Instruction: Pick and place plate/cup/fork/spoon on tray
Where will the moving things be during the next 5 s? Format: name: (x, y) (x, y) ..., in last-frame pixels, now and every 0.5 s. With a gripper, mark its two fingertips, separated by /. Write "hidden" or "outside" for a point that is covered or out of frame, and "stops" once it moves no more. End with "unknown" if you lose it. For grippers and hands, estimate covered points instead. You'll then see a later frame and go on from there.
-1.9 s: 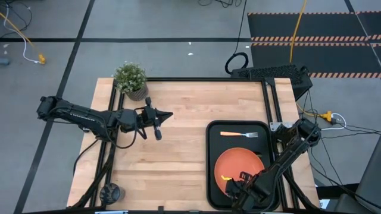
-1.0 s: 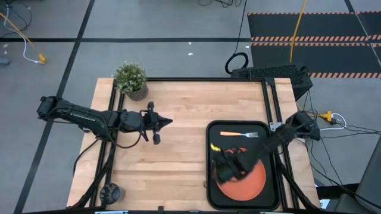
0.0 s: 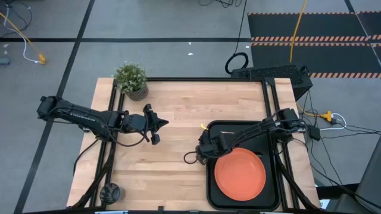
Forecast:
black tray: (243, 165) (239, 159) (230, 156) (225, 158) (223, 159) (223, 159) (223, 159) (222, 159) (221, 159) (218, 161) (208, 158)
orange plate: (240, 174) (238, 169) (232, 167) (227, 169) (225, 170) (225, 170) (225, 170) (225, 170) (224, 170) (228, 171) (221, 164)
fork with orange handle: (239, 134) (230, 128) (217, 128) (211, 130) (207, 131) (207, 131) (207, 131) (206, 132) (205, 132) (196, 142) (182, 146)
spoon with teal handle: (243, 155) (237, 148) hidden hidden hidden (217, 149) (217, 149) (217, 149) (216, 149) (214, 153) (202, 152)
robot's left gripper: (169, 122)/(169, 122) (169, 122)/(169, 122) (166, 118)/(166, 119) stops
robot's right gripper: (206, 151)/(210, 147) (201, 150)/(202, 148) (193, 154)/(193, 154) (192, 160)/(192, 160) (188, 157)/(188, 157) (217, 135)/(217, 135) (233, 132)/(237, 128) (240, 133)/(244, 129) (239, 134)/(241, 132) (228, 130)/(229, 129) (209, 124)/(210, 122)

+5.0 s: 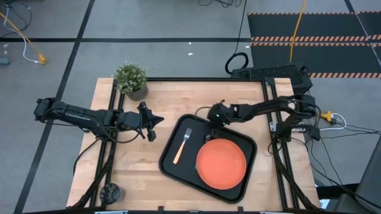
black tray: (208, 158) (202, 152) (198, 147) (197, 145) stops
orange plate: (221, 164) (217, 156) (213, 149) (211, 148) stops
fork with orange handle: (182, 146) (177, 145) (172, 144) stops
spoon with teal handle: (202, 152) (197, 147) (192, 144) stops
robot's right gripper: (209, 124)/(210, 122) (194, 120)/(195, 119) (192, 115)/(192, 114) (188, 114)/(188, 112) (185, 113)/(186, 106) (204, 111)/(206, 103) (229, 122)/(234, 117) (235, 125)/(240, 121) (233, 121)/(239, 116) (230, 116)/(235, 111) (220, 107)/(225, 102)

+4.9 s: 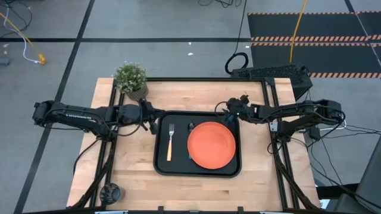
spoon with teal handle: (191, 141) (191, 141) (191, 141) (191, 141) (191, 141) (191, 141) (188, 139) (183, 136) (177, 134) (174, 134) (172, 134)
robot's left gripper: (166, 111)/(166, 112) (177, 114)/(177, 115) (180, 116)/(183, 120) (179, 117)/(182, 121) (186, 118)/(188, 123) (188, 118)/(190, 123) (189, 120)/(191, 125) (187, 120)/(188, 123) (185, 125)/(185, 126) (182, 127)/(182, 128) (179, 124)/(180, 125)
robot's right gripper: (222, 109)/(227, 104) (220, 93)/(225, 87) (226, 94)/(231, 87) stops

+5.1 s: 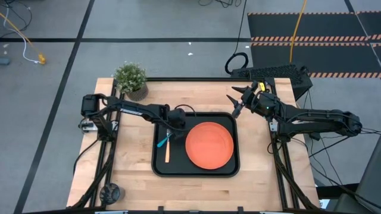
spoon with teal handle: (171, 134) (170, 134) (170, 135) (170, 134) (172, 134) (174, 133) (175, 132) (175, 132) (174, 131) (171, 133) (170, 144)
robot's left gripper: (177, 124)/(178, 126) (170, 129)/(171, 130) (169, 131)/(171, 135) (169, 132)/(171, 136) (169, 133)/(170, 134) (171, 130)/(172, 133) (173, 126)/(175, 130) (174, 128)/(176, 132) (174, 129)/(174, 130) (172, 131)/(172, 131) (172, 142)/(172, 142)

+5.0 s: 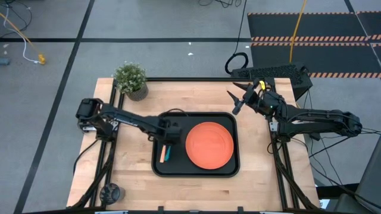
spoon with teal handle: (170, 144) (172, 145) (174, 143) (177, 145) (178, 145) (178, 145) (177, 145) (176, 145) stops
robot's left gripper: (172, 142)/(172, 142) (173, 147)/(173, 147) (174, 143)/(174, 143) (174, 143)/(177, 143) (176, 139)/(180, 139) (176, 142)/(180, 142) (175, 140)/(179, 141) (176, 141)/(176, 141) stops

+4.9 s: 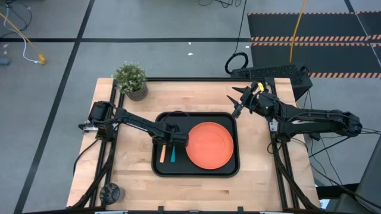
robot's left gripper: (172, 141)/(175, 141) (172, 140)/(175, 140) (168, 139)/(172, 139) (166, 140)/(169, 140) stops

